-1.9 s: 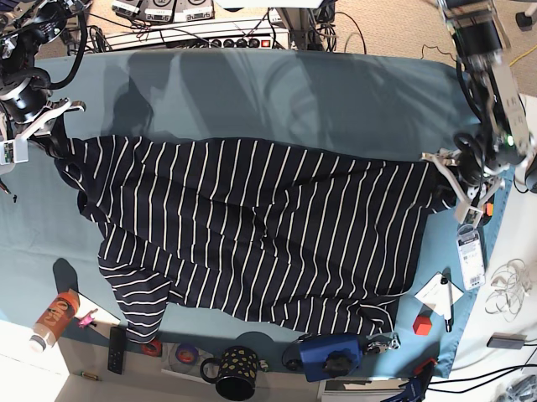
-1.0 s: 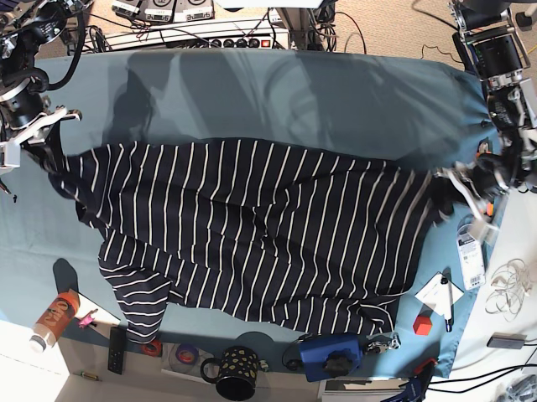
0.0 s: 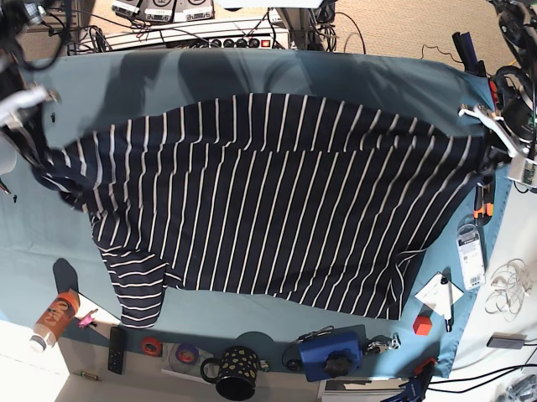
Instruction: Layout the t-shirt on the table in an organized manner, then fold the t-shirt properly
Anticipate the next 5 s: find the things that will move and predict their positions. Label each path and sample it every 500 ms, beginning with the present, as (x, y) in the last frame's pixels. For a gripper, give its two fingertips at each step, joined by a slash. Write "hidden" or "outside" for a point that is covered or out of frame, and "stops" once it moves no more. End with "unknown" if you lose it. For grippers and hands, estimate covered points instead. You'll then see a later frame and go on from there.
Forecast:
navy t-shirt with white stripes: (265, 203) (263, 221) (262, 226) stops
robot's left gripper: (485, 174)/(483, 174) (469, 217)/(467, 217) (461, 245)/(447, 245) outside/(526, 218) outside outside outside outside outside outside outside
robot's right gripper: (48, 155)/(46, 155) (90, 219)/(88, 219) (92, 235)/(83, 231) (22, 251)/(20, 249) (94, 160)/(87, 159) (143, 150)/(134, 150) (173, 147)/(166, 147) (141, 150)/(135, 149) (158, 161)/(146, 161) (154, 169)/(153, 169) (111, 187)/(110, 188)

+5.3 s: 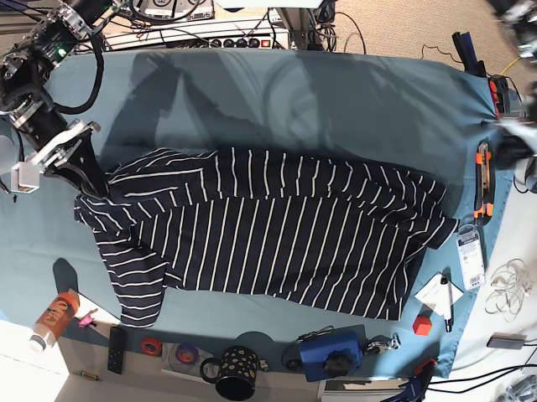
navy t-shirt with white stripes: (262, 228) (262, 228) (262, 228) (261, 225) (274, 221) (273, 219) (272, 217) (272, 217) (274, 225) stops
robot's left gripper: (512, 170)/(500, 171) (471, 192)/(455, 192) (453, 200)/(441, 203) (424, 183)/(423, 183) (470, 187)/(470, 187) (479, 180)/(472, 181) (474, 240)/(457, 231) (458, 229)/(444, 219) (463, 234)/(462, 233) (524, 215)/(523, 215) outside
robot's right gripper: (109, 187)/(108, 188) (106, 183)/(105, 184) (106, 183)/(104, 183) (106, 182)/(104, 183) (106, 182)/(104, 183) (105, 182)/(103, 182) (104, 181)/(103, 182) (104, 181)/(103, 182) (96, 193)/(94, 193) (63, 243)/(61, 244) (75, 240)/(73, 240)

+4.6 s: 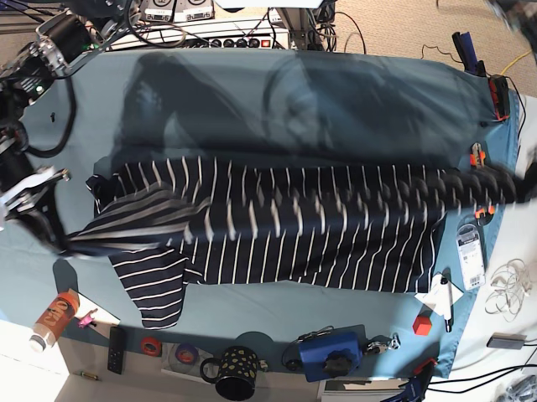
navy t-shirt with white stripes: (274, 229) (274, 224) (308, 316) (342, 317) (337, 303) (317, 280) (309, 260) stops
robot's left gripper: (526, 198)/(525, 198) outside outside outside outside outside (467, 385)/(450, 384) (459, 381)/(447, 381) (490, 397)/(489, 397) outside outside
robot's right gripper: (72, 239)/(70, 239) (55, 267)/(54, 268) outside outside outside (68, 400)/(67, 400) (79, 342)/(67, 335) (50, 356)/(40, 349) (48, 331)/(34, 330) (82, 267)/(69, 267) (163, 194)/(151, 194)

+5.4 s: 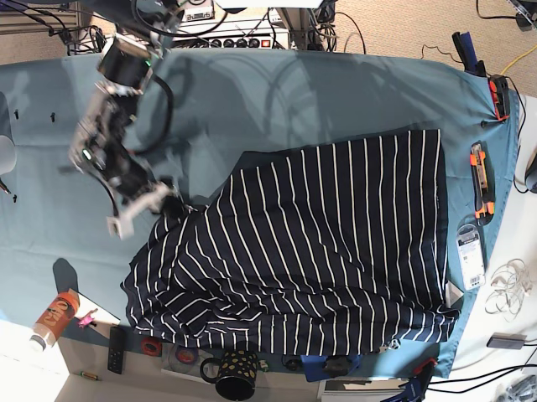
navy t-shirt with white stripes: (309, 258) (310, 258) (305, 252) (284, 234) (277, 224) (279, 224) (279, 224) (279, 225) (279, 226) (274, 226) (267, 226)
robot's left gripper: outside outside outside outside outside outside outside outside outside (492, 181)/(492, 181) (411, 146)/(397, 144)
robot's right gripper: (185, 209)/(172, 207) (191, 225)/(190, 225) (137, 221)/(136, 222) (68, 184)/(66, 184) (100, 224)/(93, 224) (45, 231)/(31, 230) (87, 153)/(75, 151) (138, 156)/(126, 157) (136, 163)/(135, 163) (42, 186)/(41, 186) (53, 180)/(52, 180)

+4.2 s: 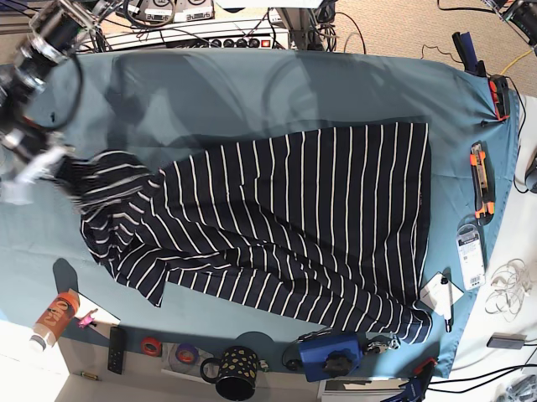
navy t-shirt with white stripes: (279, 226) (272, 226) (265, 226) (262, 226) (260, 228) (250, 213) (251, 209) (256, 213) (263, 222) (265, 226) (265, 226)
robot's left gripper: outside (430, 167)/(430, 167) (413, 137)/(399, 136) (400, 128)/(387, 128) (391, 140)/(390, 140) (439, 141)/(438, 141) (469, 144)/(468, 144) (448, 187)/(447, 187) (455, 211)/(446, 212) (482, 206)/(468, 208) outside/(532, 155)
robot's right gripper: (93, 186)/(92, 186) (43, 179)/(43, 179) (53, 180)/(52, 180) (53, 180)/(52, 180) (44, 176)/(43, 176) (26, 153)/(25, 153) (40, 142)/(40, 142) (92, 173)/(91, 174) (100, 203)/(91, 203) (56, 224)/(48, 222) (54, 156)/(47, 153)

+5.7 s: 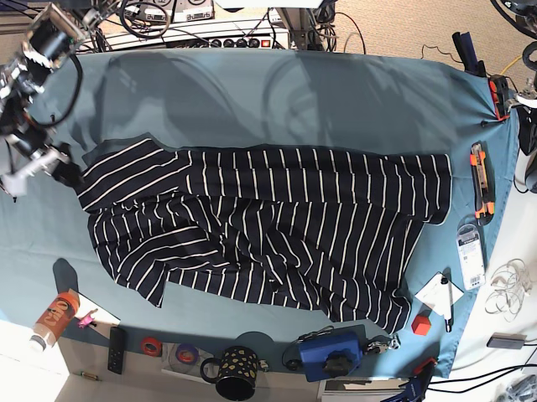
robot's right gripper: (85, 178)/(76, 175) (98, 174)/(88, 171) (87, 187)/(77, 184) (117, 167)/(109, 164) (105, 199)/(98, 197) (70, 232)/(65, 229) (67, 179)/(57, 174) (68, 153)/(59, 147) (99, 157)/(88, 155) (113, 164)/(99, 165) (124, 157)/(123, 157)

